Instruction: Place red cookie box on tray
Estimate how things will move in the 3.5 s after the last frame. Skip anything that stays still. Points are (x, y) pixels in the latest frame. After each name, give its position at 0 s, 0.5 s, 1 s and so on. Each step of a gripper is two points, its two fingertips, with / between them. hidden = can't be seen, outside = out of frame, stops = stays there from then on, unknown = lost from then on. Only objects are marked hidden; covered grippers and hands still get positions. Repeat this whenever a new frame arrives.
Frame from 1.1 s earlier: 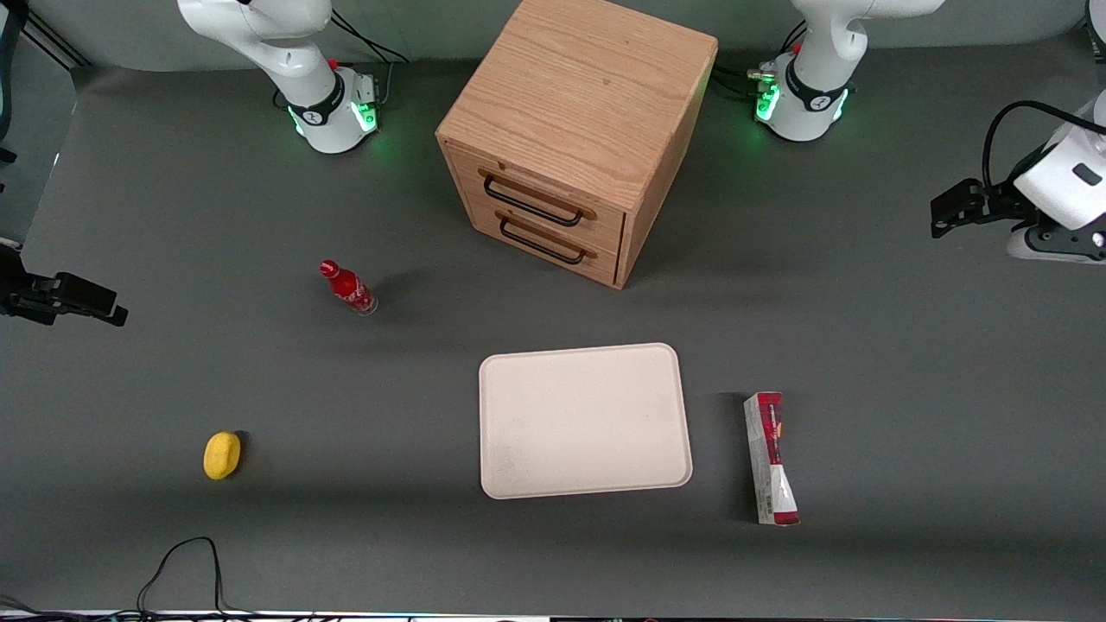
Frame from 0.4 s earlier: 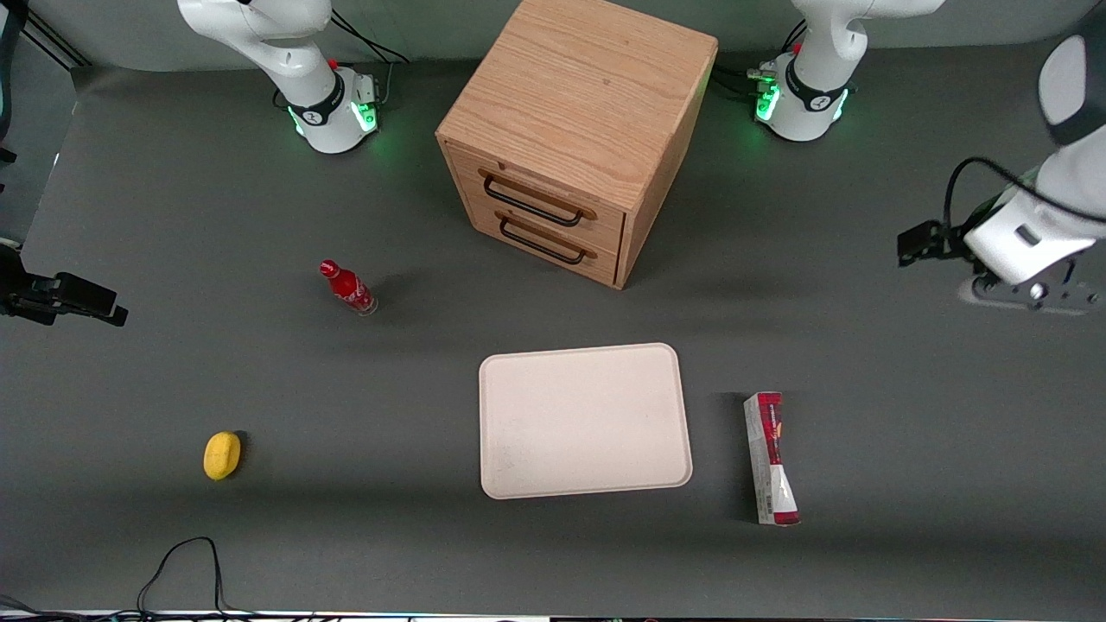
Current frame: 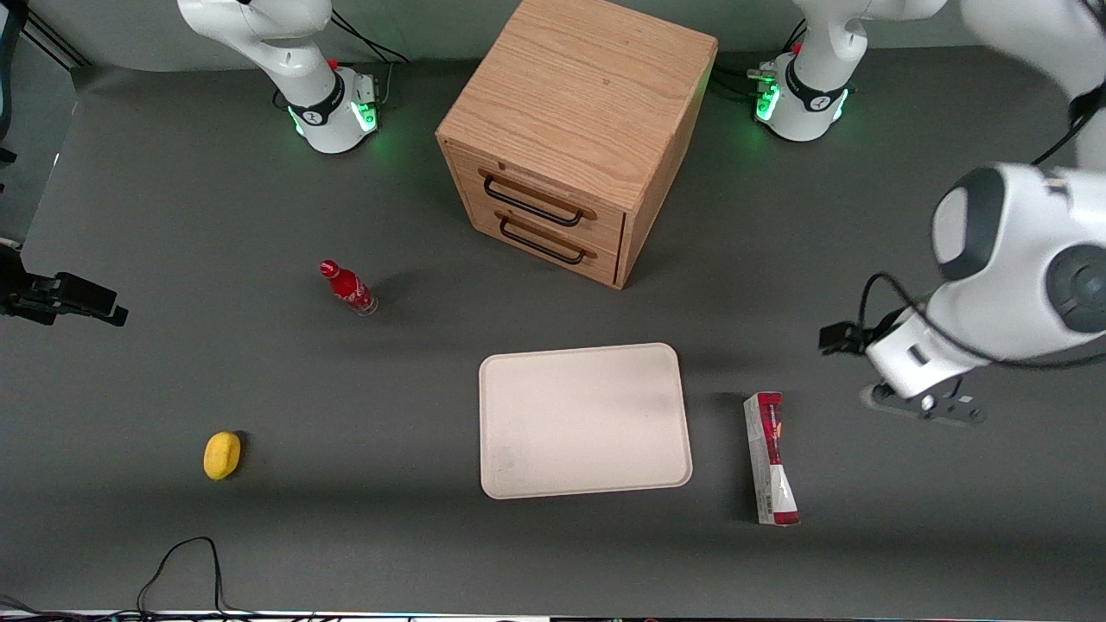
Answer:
red cookie box: (771, 458) (771, 458) (771, 458) (778, 453) (793, 425) (707, 408) (669, 412) (660, 412)
gripper: (827, 350)/(888, 361) (761, 444)/(818, 452) (747, 463)/(796, 464) (775, 470)/(786, 470) (812, 424)/(813, 424) (710, 414)/(711, 414) (663, 422)/(663, 422) (660, 418)/(671, 418)

